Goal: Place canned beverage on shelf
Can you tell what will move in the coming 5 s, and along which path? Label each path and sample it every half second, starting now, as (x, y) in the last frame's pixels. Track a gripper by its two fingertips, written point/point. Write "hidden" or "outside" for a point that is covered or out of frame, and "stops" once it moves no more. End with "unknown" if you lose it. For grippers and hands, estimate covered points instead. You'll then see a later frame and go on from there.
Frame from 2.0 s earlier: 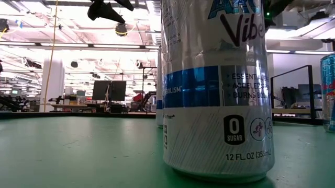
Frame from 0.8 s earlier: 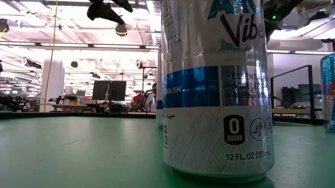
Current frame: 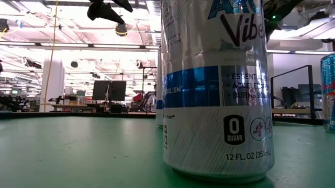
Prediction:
robot's left gripper: (125, 22)/(133, 12) (125, 22)/(133, 12) (127, 22)/(133, 10) (149, 21)/(146, 4) (172, 31)/(166, 11) (180, 47)/(181, 32) (177, 62)/(180, 49) (173, 65)/(178, 55) (187, 43)/(193, 32) (234, 38)/(246, 28) (241, 69)/(254, 64)
robot's right gripper: (234, 81)/(240, 83) (233, 79)/(239, 80) (224, 53)/(228, 57) (213, 9)/(213, 25) outside/(235, 7) outside/(256, 11) outside/(250, 15) (263, 2)/(252, 17) (285, 3)/(272, 16) (300, 4)/(291, 18) (288, 13)/(284, 27)

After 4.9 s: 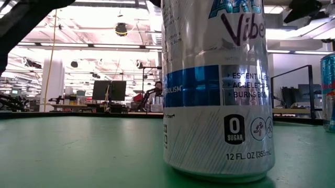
robot's left gripper: (241, 67)/(254, 61) (239, 70)/(258, 62) (214, 41)/(229, 30) (160, 41)/(172, 31) (136, 36)/(142, 26) (135, 34)/(142, 25) (134, 38)/(144, 27) (133, 39)/(144, 28) stops
robot's right gripper: (290, 12)/(285, 26) (284, 12)/(281, 27) (259, 15)/(260, 29) (243, 29)/(242, 39) (234, 43)/(239, 53) (235, 52)/(244, 63) (237, 59)/(244, 67) (241, 73)/(243, 77) (248, 70)/(248, 74) (274, 57)/(273, 60) (270, 66)/(271, 67)

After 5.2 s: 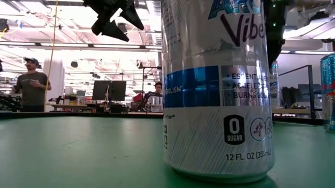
robot's left gripper: (130, 39)/(143, 29) (130, 40)/(143, 29) (129, 40)/(143, 30) (129, 40)/(143, 30) (129, 40)/(143, 30) (129, 40)/(143, 30) (130, 40)/(143, 30) (130, 40)/(143, 31) (130, 40)/(143, 30) (131, 37)/(142, 26) (135, 33)/(143, 23)
robot's right gripper: (267, 73)/(268, 73) (260, 73)/(263, 73) (260, 77)/(263, 77) (260, 77)/(263, 77) (259, 77)/(263, 77) (259, 77)/(262, 76) (261, 77)/(263, 74) (261, 76)/(264, 72) (260, 71)/(262, 67) (247, 39)/(250, 46) (295, 11)/(308, 25)

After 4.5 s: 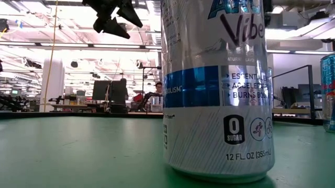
blue Red Bull can: (331, 93) (331, 93) (331, 93) (331, 93) (331, 93) (330, 89) (310, 74) (271, 69) hidden hidden hidden
robot's left gripper: (131, 37)/(142, 26) (135, 33)/(143, 23) (138, 33)/(145, 21) (138, 34)/(145, 20) (138, 34)/(145, 20) (137, 35)/(145, 21) (137, 35)/(145, 22) (136, 35)/(145, 22) (134, 37)/(145, 23) stops
robot's right gripper: (247, 39)/(250, 46) (295, 11)/(308, 25) (324, 43)/outside (331, 57)/outside outside outside (321, 51)/(324, 57) (272, 53)/(274, 57) (255, 71)/(251, 71) (253, 74)/(249, 75) (253, 74)/(249, 76)

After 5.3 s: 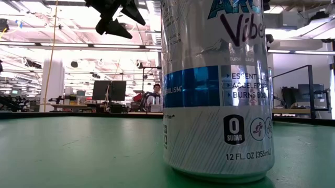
white Celsius can: (217, 86) (217, 86) (217, 86) (217, 86) (217, 86) (217, 86) (217, 86) (217, 86) (217, 86) (214, 84) (244, 37)
robot's left gripper: (133, 37)/(145, 24) (133, 37)/(145, 24) (133, 37)/(145, 24) (134, 36)/(145, 24) (140, 30)/(145, 9) outside outside outside (222, 2)/outside (231, 2)/outside (256, 6)/outside
robot's right gripper: (256, 76)/(252, 78) (255, 78)/(251, 80) (256, 79)/(251, 80) (247, 65)/(244, 66) (241, 22)/(244, 37) outside outside outside outside outside outside

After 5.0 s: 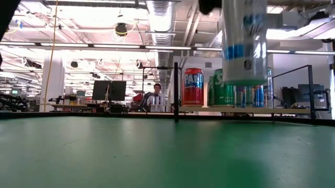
white Celsius can: (244, 37) (239, 57) (233, 78) (232, 88) (235, 89) stops
robot's left gripper: (256, 6)/outside (230, 50)/(232, 41) (230, 56)/(234, 48) (243, 73)/(250, 67) (242, 72)/(256, 62) (223, 23)/(233, 4) (165, 24)/(173, 8) (149, 31)/(158, 16) (149, 33)/(157, 18) stops
robot's right gripper: outside outside outside outside outside outside (239, 3)/(227, 18) (245, 49)/(231, 61) (241, 56)/(226, 61) (238, 55)/(223, 61) (250, 52)/(232, 62)

